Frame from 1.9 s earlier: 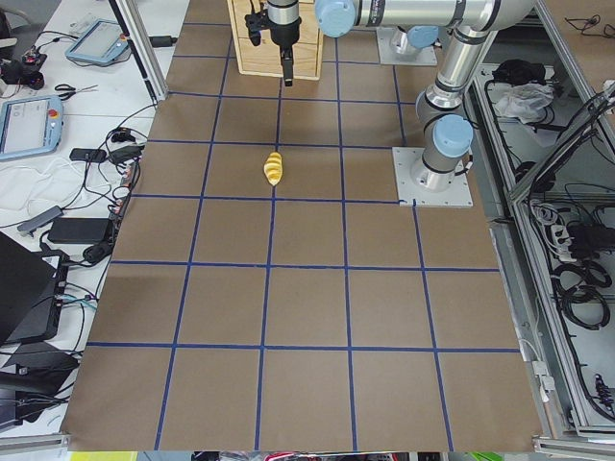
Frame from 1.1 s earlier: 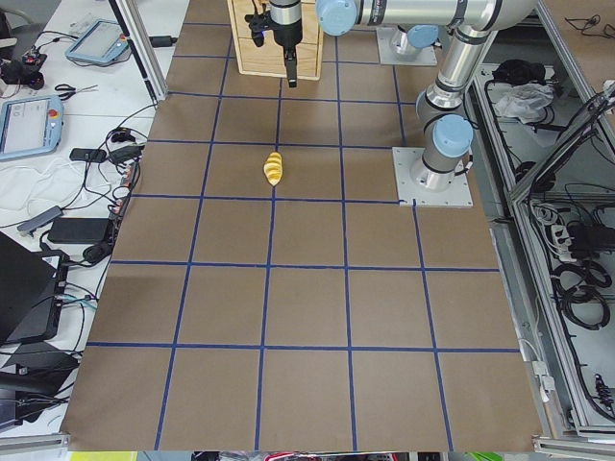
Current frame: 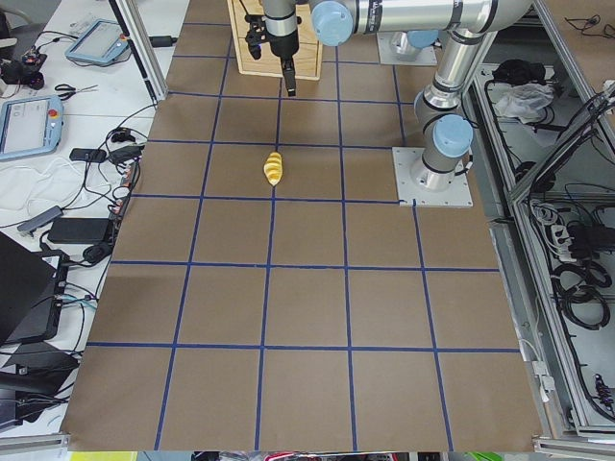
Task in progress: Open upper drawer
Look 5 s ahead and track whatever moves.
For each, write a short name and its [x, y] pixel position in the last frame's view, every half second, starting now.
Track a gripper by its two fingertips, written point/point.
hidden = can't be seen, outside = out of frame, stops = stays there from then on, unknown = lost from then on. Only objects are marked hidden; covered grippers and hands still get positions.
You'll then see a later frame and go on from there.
black gripper: [291, 96]/[291, 91] [284, 79]/[284, 74] [278, 63]/[279, 58] [276, 49]/[279, 44] [276, 44]/[280, 40] [277, 44]/[281, 40] [279, 44]/[282, 40] [276, 46]/[279, 42] [273, 48]/[277, 44] [270, 51]/[274, 46] [268, 49]/[271, 44]

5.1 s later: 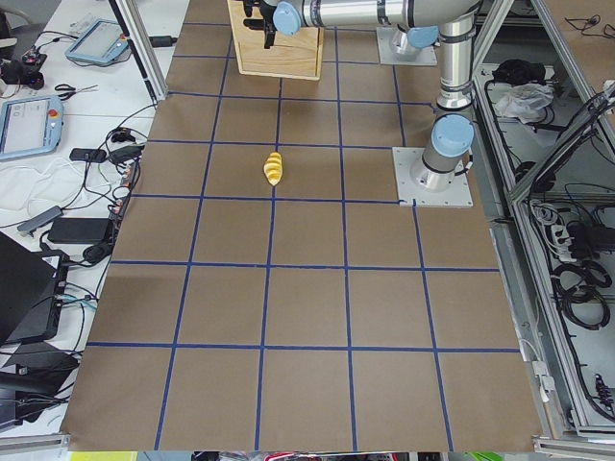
wooden drawer with black handle: [276, 18] [275, 20] [275, 21] [275, 21] [275, 22] [274, 24] [274, 27] [274, 29] [273, 30] stops
black gripper: [267, 49]/[271, 44] [266, 51]/[270, 47] [265, 52]/[269, 48] [264, 53]/[268, 48] [263, 54]/[267, 49] [261, 57]/[265, 52] [259, 59]/[263, 54] [257, 61]/[261, 56] [256, 62]/[260, 57] [255, 64]/[259, 59] [253, 66]/[256, 61]

